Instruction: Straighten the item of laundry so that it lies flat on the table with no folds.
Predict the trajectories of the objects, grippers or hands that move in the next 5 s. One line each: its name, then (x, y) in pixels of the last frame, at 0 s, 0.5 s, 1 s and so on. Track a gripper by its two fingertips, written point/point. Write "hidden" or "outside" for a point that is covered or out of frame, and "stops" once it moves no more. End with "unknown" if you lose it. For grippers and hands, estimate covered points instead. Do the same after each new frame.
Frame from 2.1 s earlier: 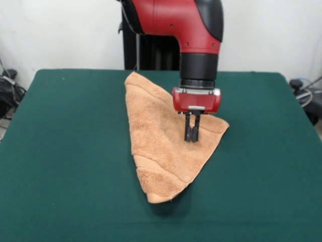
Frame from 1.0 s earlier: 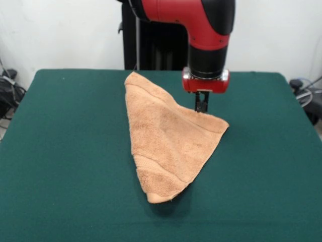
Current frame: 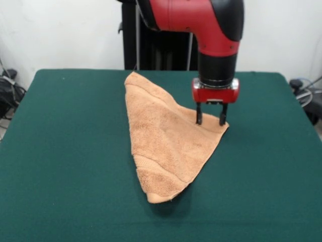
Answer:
orange towel: (167, 137) (167, 137) (167, 137) (167, 137) (168, 138) (168, 138) (174, 140) (184, 142) (190, 136) (190, 143) (206, 149)
gripper: (220, 124)/(203, 124) (227, 126)/(211, 126) (227, 126)/(211, 127) (228, 126)/(211, 127) (218, 128)/(216, 128) (217, 128)/(217, 128) (221, 127)/(221, 127) (245, 105)/(245, 105) (249, 86)/(249, 86) (248, 96)/(248, 96) (261, 120)/(261, 120)

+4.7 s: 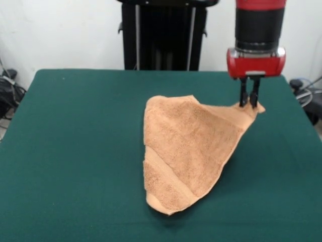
orange towel: (191, 146) (215, 151) (239, 148) (248, 149) (248, 150) stops
gripper: (250, 107)/(250, 107) (276, 121)/(276, 121) (312, 113)/(312, 113) (314, 114)/(312, 114) (312, 124)/(291, 123) (306, 129)/(285, 127) (297, 129)/(275, 127) (268, 137)/(246, 135) (256, 143)/(234, 141) (254, 160)/(233, 157) (241, 186)/(221, 182)

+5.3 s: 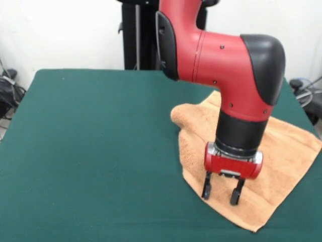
orange towel: (246, 158) (243, 174) (238, 187) stops
gripper: (230, 207)/(209, 203) (228, 232)/(206, 228) outside outside (219, 215)/(195, 212) (221, 195)/(196, 192) (224, 193)/(199, 190) (220, 188)/(197, 185) (225, 186)/(203, 183) (237, 180)/(216, 179) (243, 182)/(222, 180)

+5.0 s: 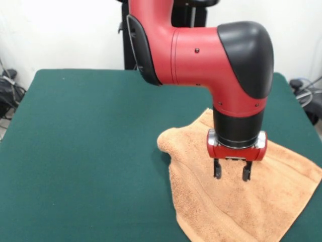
orange towel: (238, 189) (238, 189) (238, 189) (238, 189) (238, 187) (239, 185) (239, 184) (240, 181) (240, 181) (240, 183) (237, 189)
gripper: (243, 180)/(222, 179) (243, 186)/(222, 185) (243, 187)/(222, 185) (243, 186)/(223, 185) (244, 184)/(223, 182) (246, 180)/(226, 177) (257, 169)/(237, 166) (268, 159)/(248, 156) (289, 150)/(269, 148) (287, 156)/(268, 153) (287, 175)/(268, 172)

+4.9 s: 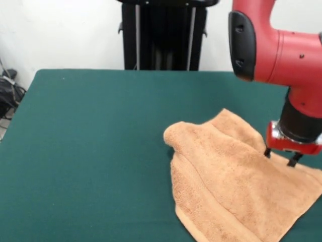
orange towel: (241, 185) (221, 207) (207, 213) (204, 214) (208, 208) (215, 201) (220, 196) (233, 185) (234, 180) (234, 179) (240, 176)
gripper: (287, 173)/(268, 170) (261, 221)/(260, 221) (248, 238)/(248, 238) (250, 232)/(249, 232) (258, 198)/(258, 198) (263, 185)/(263, 185) (265, 176)/(265, 176) (283, 160)/(283, 160) (281, 155)/(280, 155) (279, 158)/(279, 158) (284, 152)/(284, 152)

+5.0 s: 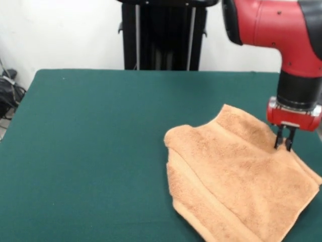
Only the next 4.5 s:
orange towel: (240, 176) (254, 168) (254, 167) (251, 169) (253, 167) (255, 166) (256, 164) (269, 150) (274, 145) (274, 148)
gripper: (285, 151)/(285, 151) (298, 129)/(298, 129) (286, 127)/(286, 127) (273, 132)/(273, 132) (286, 124)/(285, 124) (286, 125)/(286, 125) (284, 122)/(283, 122) (296, 98)/(295, 98) (294, 88)/(290, 87) (291, 97)/(272, 94)

